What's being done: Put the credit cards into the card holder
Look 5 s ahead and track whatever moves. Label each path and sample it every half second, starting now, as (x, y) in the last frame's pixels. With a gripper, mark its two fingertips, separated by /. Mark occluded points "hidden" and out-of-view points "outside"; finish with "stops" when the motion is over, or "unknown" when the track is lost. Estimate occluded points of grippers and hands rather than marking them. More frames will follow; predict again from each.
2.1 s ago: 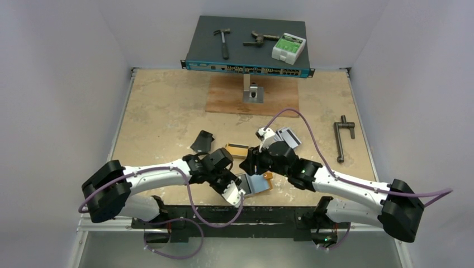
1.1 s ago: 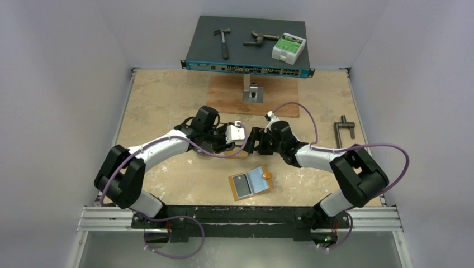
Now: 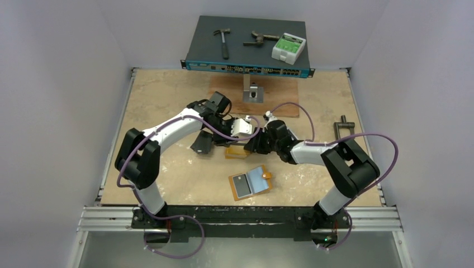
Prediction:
gold credit card with black stripe: (237, 151) (238, 151) (238, 151) (238, 151) (238, 151) (238, 151) (242, 150) (246, 150) (249, 149) (245, 148) (240, 147)
robot's right gripper: (245, 147)/(250, 148) (246, 145)/(255, 146) (242, 147)/(250, 149) (248, 147)/(254, 149) (244, 145)/(252, 146) (245, 147)/(251, 149) (249, 149)/(254, 150) (253, 148)/(255, 148) (255, 146)/(255, 146) (246, 140)/(247, 140) (234, 140)/(234, 140)

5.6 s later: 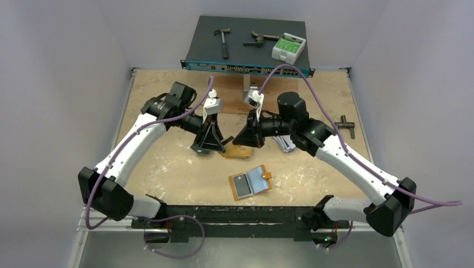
gold credit card with black stripe: (233, 145) (235, 142) (231, 128) (228, 124) (228, 124) (234, 134) (249, 152) (270, 166) (274, 171) (273, 176) (272, 178)
robot's left gripper: (227, 146)/(226, 150) (228, 147)/(228, 148) (229, 138)/(229, 138) (228, 128)/(228, 128) (227, 127)/(227, 127) (227, 129)/(227, 131) (223, 160)/(223, 168) (228, 176)/(225, 184) (236, 175)/(233, 183) (231, 174)/(228, 184) (234, 174)/(234, 182)
robot's right gripper: (233, 141)/(234, 141) (229, 145)/(234, 133) (235, 135)/(238, 128) (237, 131)/(238, 126) (230, 124)/(232, 122) (229, 123)/(229, 123) (252, 159)/(253, 159) (269, 168)/(270, 168) (272, 167)/(273, 167) (269, 173)/(269, 173) (268, 174)/(269, 174)

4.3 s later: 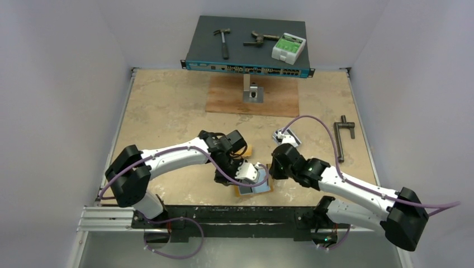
gold credit card with black stripe: (273, 173) (272, 177) (268, 181) (264, 184) (264, 184) (264, 183) (272, 180) (279, 180) (274, 184) (269, 185) (264, 185)
robot's left gripper: (231, 175)/(228, 185) (231, 175)/(231, 184) (234, 180)/(236, 186) (235, 182)/(238, 185) (230, 183)/(236, 186) (234, 184)/(234, 184) (234, 179)/(235, 180) stops
robot's right gripper: (270, 171)/(271, 171) (267, 174)/(268, 174) (265, 176)/(266, 176) (260, 180)/(261, 180) (260, 180)/(260, 180) (259, 179)/(260, 179) (268, 174)/(269, 174) (274, 176)/(275, 176) (267, 178)/(268, 179) (263, 180)/(264, 180) (262, 181)/(262, 181)

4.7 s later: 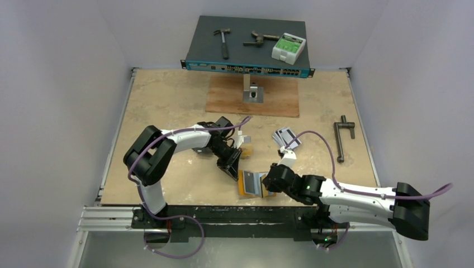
orange card holder with blue sleeves: (257, 184) (250, 184) (243, 184) stops
gold credit card with black stripe: (268, 185) (261, 185) (253, 184) (253, 182) (256, 184) (263, 192) (266, 199) (263, 197) (260, 195) (255, 191) (247, 188)
robot's left gripper: (237, 179)/(238, 179) (231, 176)/(234, 177) (227, 175)/(230, 177) (234, 173)/(235, 176) (234, 179)/(235, 180) (234, 180)/(234, 181) (233, 180)/(233, 181) (230, 179)/(231, 180) (229, 180)/(230, 180) (229, 180)/(230, 180) (229, 172)/(229, 172)
robot's right gripper: (263, 181)/(264, 181) (257, 180)/(258, 180) (249, 178)/(250, 178) (247, 177)/(248, 176) (256, 179)/(257, 178) (264, 186)/(265, 186) (263, 193)/(264, 193) (259, 193)/(260, 193) (257, 189)/(258, 189) (255, 187)/(256, 187) (244, 180)/(244, 180)

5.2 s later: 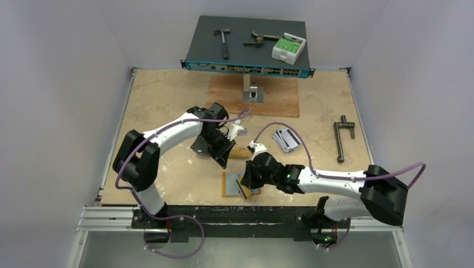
orange card holder with blue sleeves: (241, 184) (242, 183) (241, 182) (243, 181) (245, 180) (247, 178) (246, 180) (248, 180) (246, 180) (245, 177) (244, 158)
gold credit card with black stripe: (245, 187) (250, 188) (251, 188) (252, 187) (252, 186) (251, 186) (258, 178) (264, 169) (258, 164) (253, 158) (248, 142)
robot's left gripper: (225, 167)/(226, 168) (222, 174)/(226, 175) (220, 186)/(227, 187) (222, 184)/(228, 186) (230, 173)/(236, 175) (235, 176)/(240, 178) (235, 177)/(236, 177) (238, 175)/(240, 176) (236, 173)/(239, 174) (235, 174)/(236, 174) (233, 151)/(234, 151)
robot's right gripper: (241, 182)/(242, 182) (251, 180)/(252, 180) (250, 182)/(251, 182) (251, 183)/(251, 183) (253, 181)/(254, 181) (251, 180)/(252, 180) (254, 178)/(254, 178) (266, 163)/(266, 163) (254, 163)/(254, 163) (253, 154)/(254, 154) (251, 138)/(252, 138)

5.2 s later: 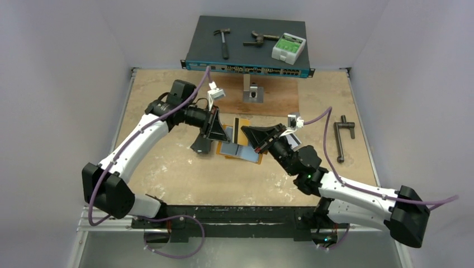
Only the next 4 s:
orange card holder with blue sleeves: (241, 149) (237, 133) (235, 126) (234, 125) (233, 123) (231, 122) (229, 122) (228, 120) (226, 118)
gold credit card with black stripe: (241, 131) (246, 119) (248, 117) (240, 119) (239, 120) (238, 117) (237, 118) (242, 127) (237, 139)
robot's left gripper: (230, 139)/(230, 140) (226, 126)/(226, 126) (223, 121)/(223, 121) (221, 121)/(221, 122) (219, 119)/(219, 120) (219, 118)/(219, 118) (217, 117)/(217, 117) (215, 116)/(215, 116) (213, 115)/(213, 114)
robot's right gripper: (243, 126)/(243, 126) (249, 114)/(249, 114) (252, 112)/(252, 112) (243, 112)/(243, 112) (241, 113)/(241, 113) (243, 110)/(243, 110) (240, 111)/(241, 111) (236, 109)/(237, 109) (240, 131)/(240, 131)

